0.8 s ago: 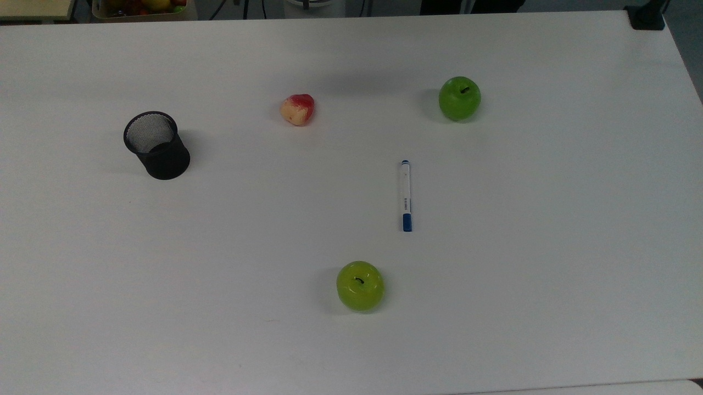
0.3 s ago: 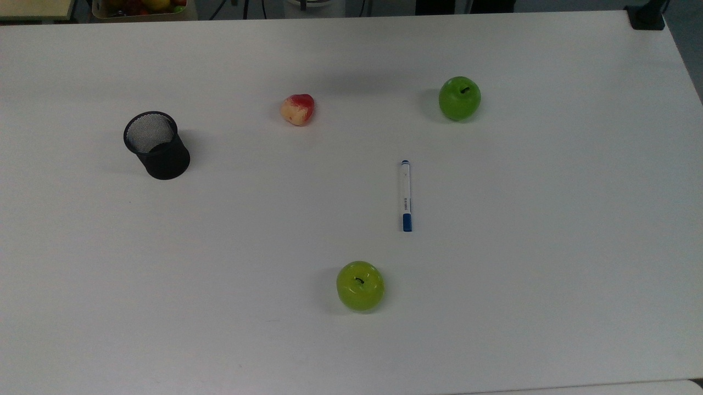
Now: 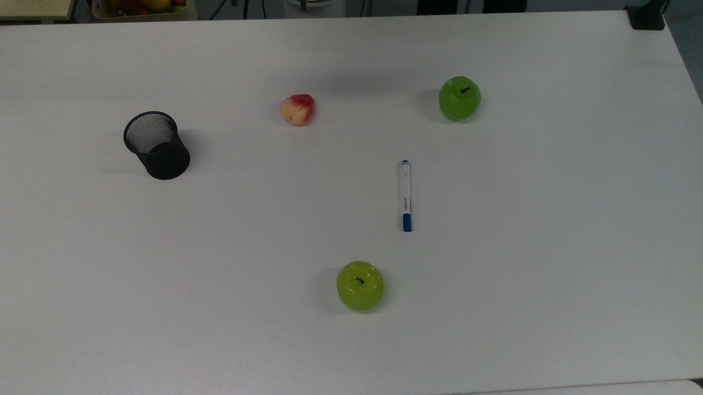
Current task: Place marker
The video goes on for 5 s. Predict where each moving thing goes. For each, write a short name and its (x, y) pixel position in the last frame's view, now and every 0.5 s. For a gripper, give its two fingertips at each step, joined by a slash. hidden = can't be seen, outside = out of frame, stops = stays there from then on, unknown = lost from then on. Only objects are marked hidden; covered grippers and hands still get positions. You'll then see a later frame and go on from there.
white marker with blue cap: (406, 195) (406, 195) (406, 195) (406, 195) (406, 195) (406, 195) (406, 195) (406, 195) (406, 195) (403, 177) (356, 139)
gripper: (238, 4)/(300, 8) (270, 41)/(333, 43) (341, 110)/(400, 113) (370, 171)/(423, 173) (387, 206)/(435, 208) (389, 222)/(427, 225) (396, 225)/(416, 226) (401, 226)/(411, 226) (401, 226)/(411, 227) (399, 212)/(409, 213) (349, 167)/(360, 169)

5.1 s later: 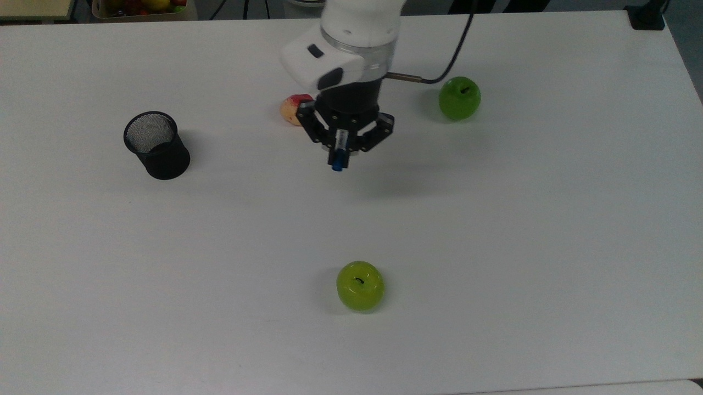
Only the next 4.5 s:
white marker with blue cap: (344, 131) (237, 111) (160, 109) (125, 126) (126, 143) (134, 145) (147, 147) (153, 147) stops
gripper: (328, 160)/(340, 162) (211, 139)/(222, 142) (131, 136)/(142, 140) (99, 151)/(109, 155) (99, 167)/(109, 171) (109, 167)/(119, 171) (99, 160)/(127, 170) (92, 148)/(143, 166) (129, 136)/(182, 151) (213, 66)/(273, 74)

